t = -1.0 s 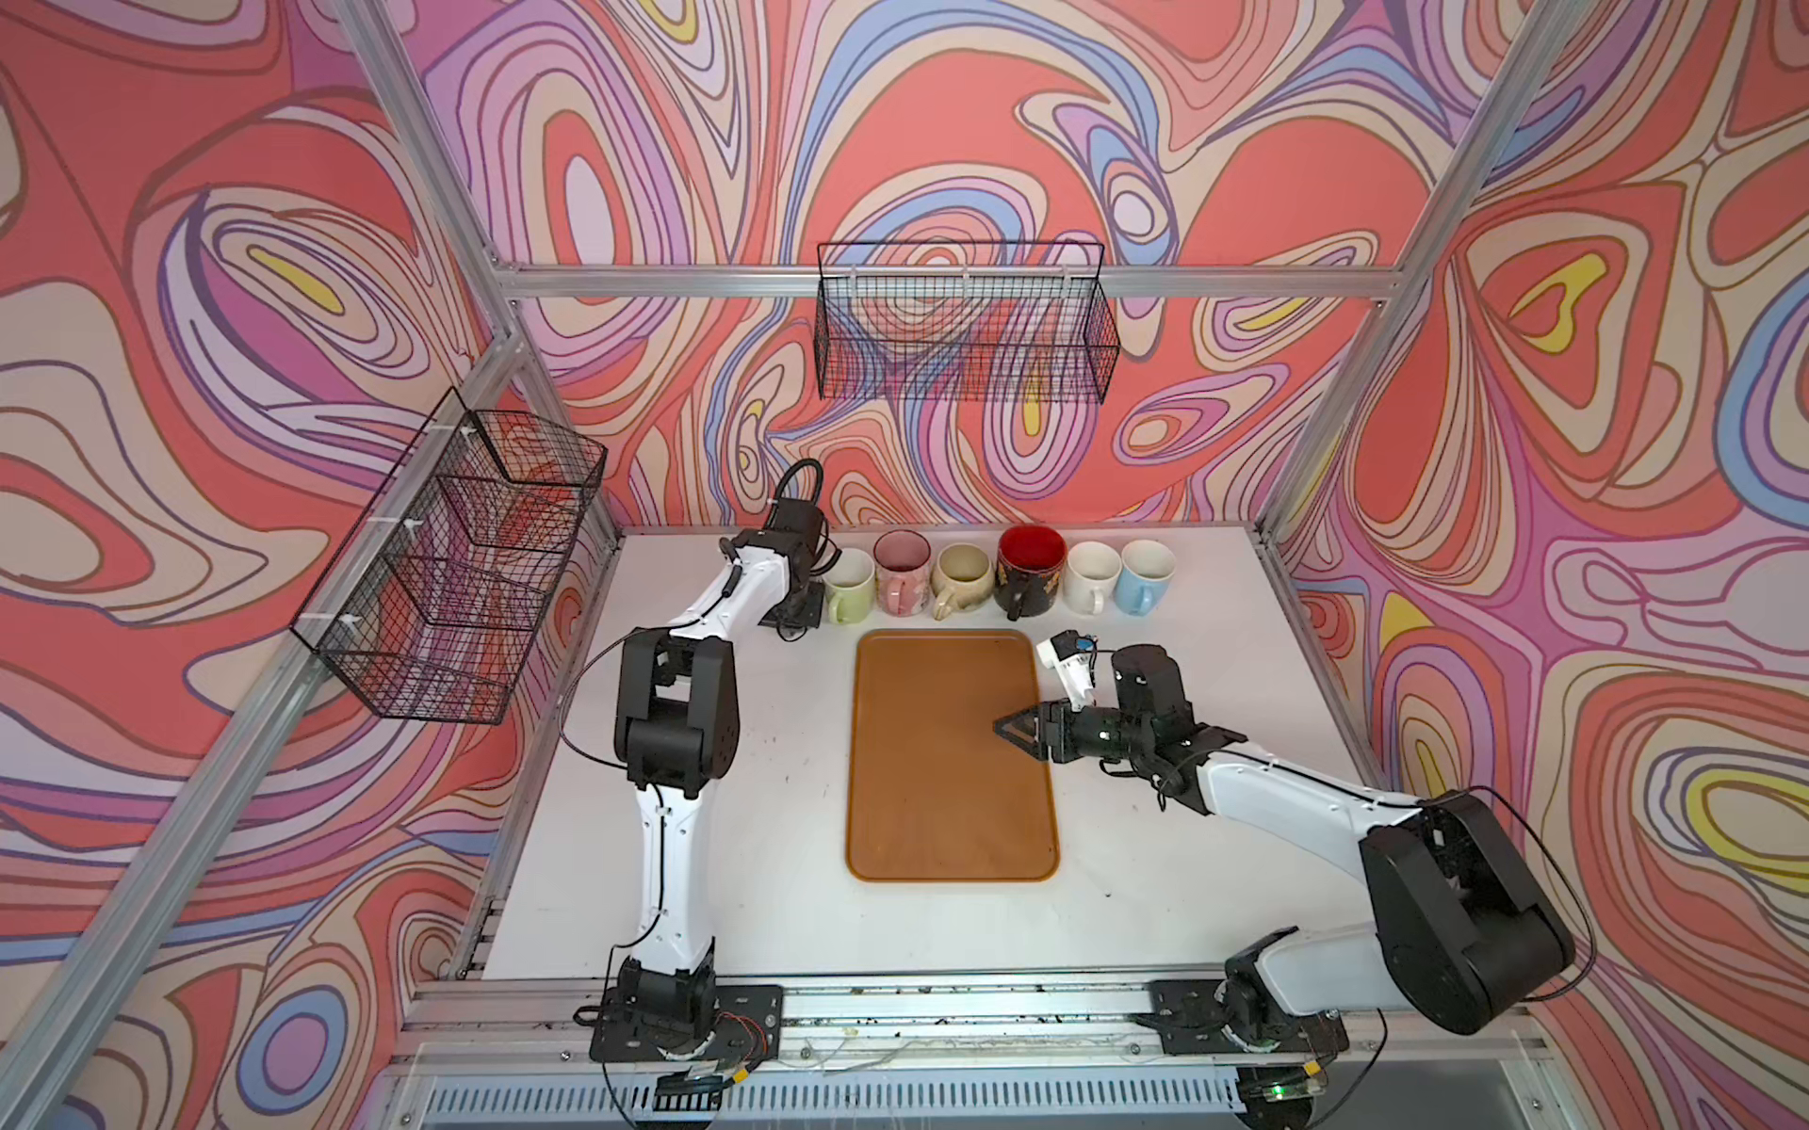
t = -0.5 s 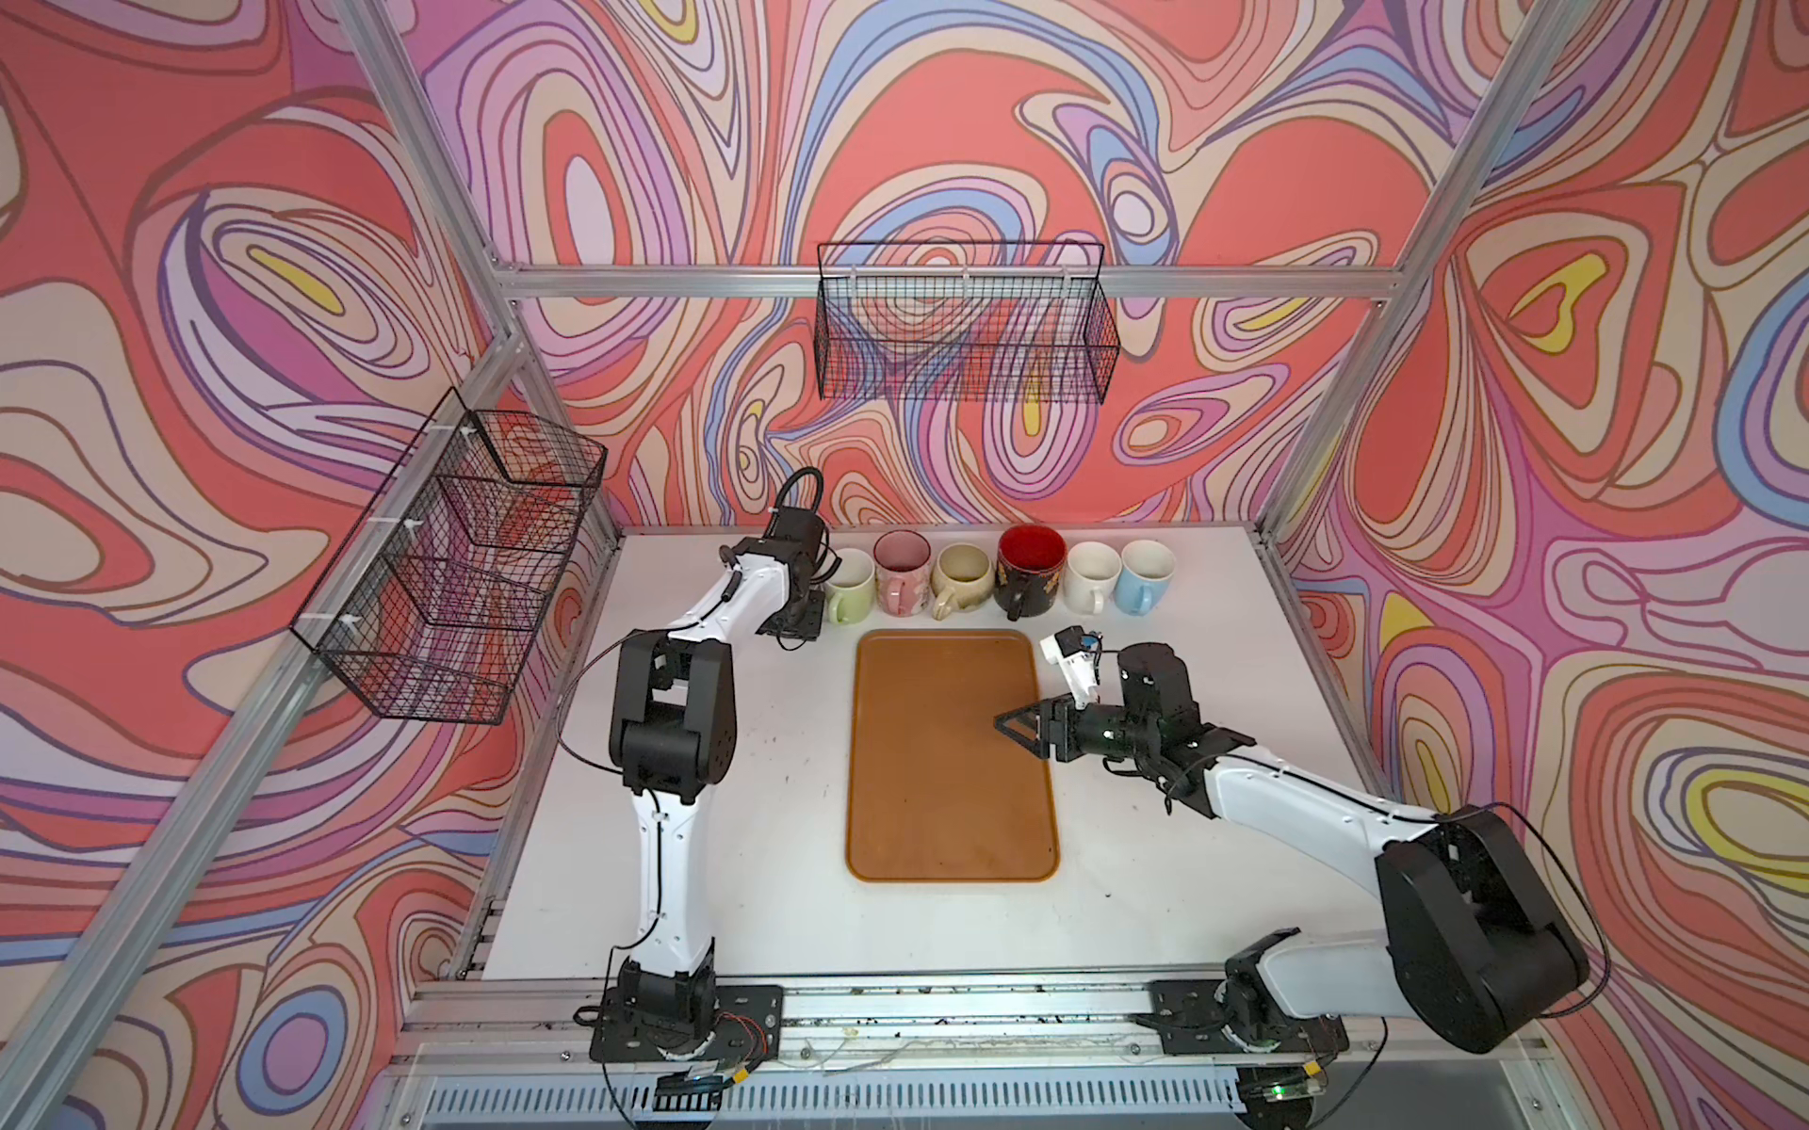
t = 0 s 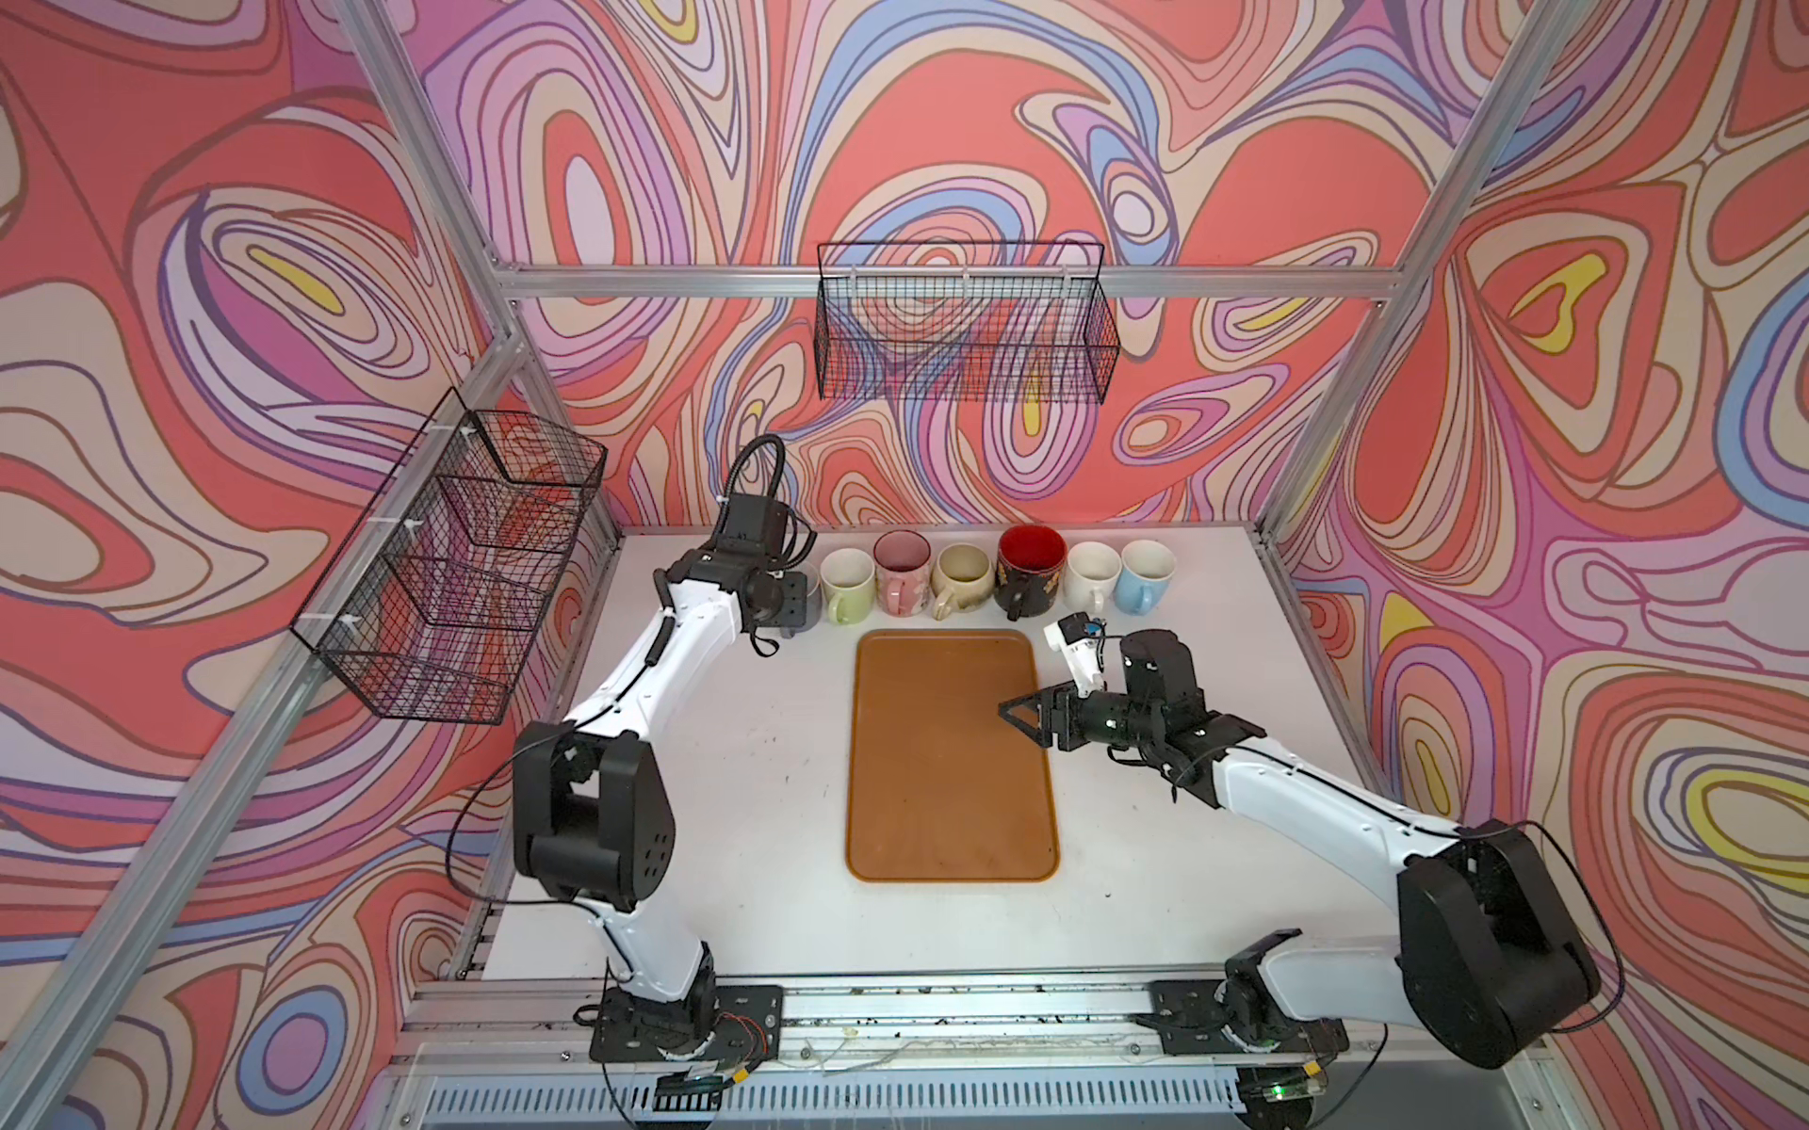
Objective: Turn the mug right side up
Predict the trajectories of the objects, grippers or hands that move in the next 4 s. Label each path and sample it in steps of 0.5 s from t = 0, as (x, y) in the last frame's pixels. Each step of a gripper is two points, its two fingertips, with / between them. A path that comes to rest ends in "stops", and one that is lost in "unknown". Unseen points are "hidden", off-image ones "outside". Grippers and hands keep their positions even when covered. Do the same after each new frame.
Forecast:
robot's left gripper: (750, 602)/(795, 603) (713, 648)/(780, 645) (702, 683)/(769, 681) (707, 668)/(773, 670) (696, 690)/(762, 690) stops
robot's right gripper: (999, 709)/(1023, 702) (1020, 682)/(1054, 674) (1111, 666)/(1168, 671) (1167, 662)/(1237, 680) (1165, 652)/(1233, 669) (1145, 670)/(1214, 678) (1159, 644)/(1223, 655) stops

